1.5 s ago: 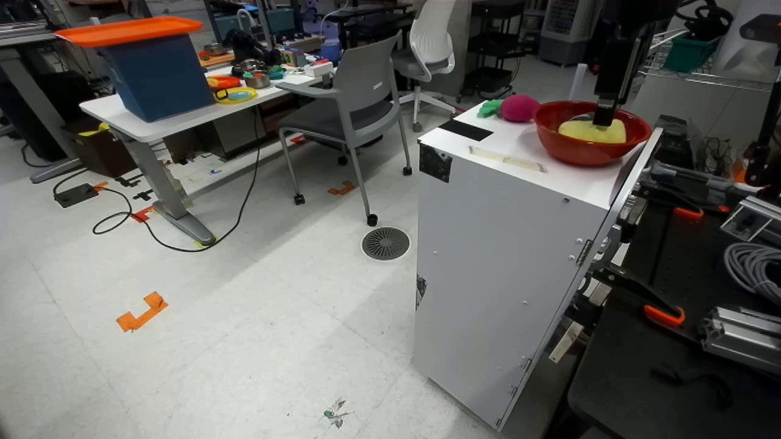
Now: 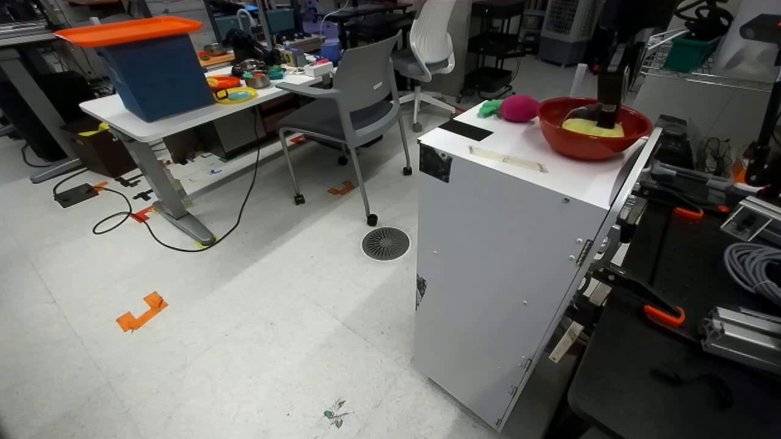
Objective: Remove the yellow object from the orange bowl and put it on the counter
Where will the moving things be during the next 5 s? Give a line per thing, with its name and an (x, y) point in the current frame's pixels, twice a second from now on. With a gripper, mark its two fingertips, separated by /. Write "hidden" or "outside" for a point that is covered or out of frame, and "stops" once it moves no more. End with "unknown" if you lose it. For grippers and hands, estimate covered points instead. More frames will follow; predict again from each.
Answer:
yellow sponge: (593, 129) (590, 116) (591, 102) (614, 93) (637, 84) (666, 74) (689, 65) (702, 56) (707, 48) (695, 49) (669, 52)
black robot gripper: (605, 129)/(603, 122) (605, 110)/(602, 104) (607, 92)/(603, 88) (631, 83)/(622, 79) (654, 74)/(642, 69) (685, 64)/(673, 60) (709, 55)/(697, 52) (722, 46)/(710, 44) (726, 35)/(714, 34) (711, 36)/(700, 35) (684, 42)/(674, 40)

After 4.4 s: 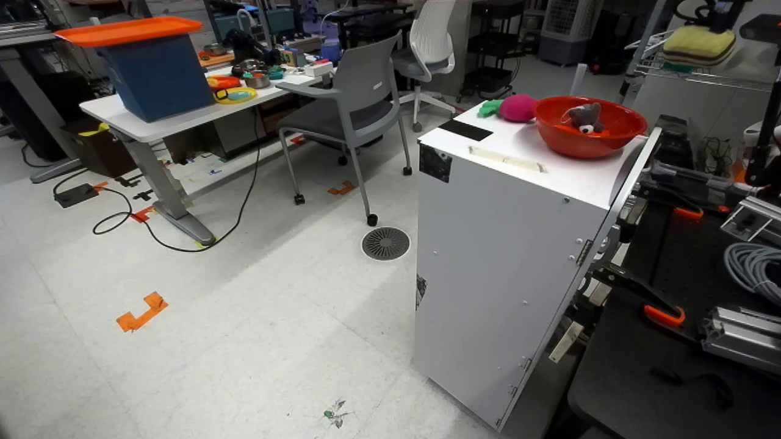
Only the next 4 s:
yellow sponge: (699, 48) (677, 52) (642, 52) hidden hidden hidden hidden hidden hidden
black robot gripper: (715, 34)/(704, 34) (692, 42)/(681, 40) (658, 47)/(648, 42) (653, 62)/(635, 52) (639, 52)/(628, 46) (644, 71)/(633, 57) stops

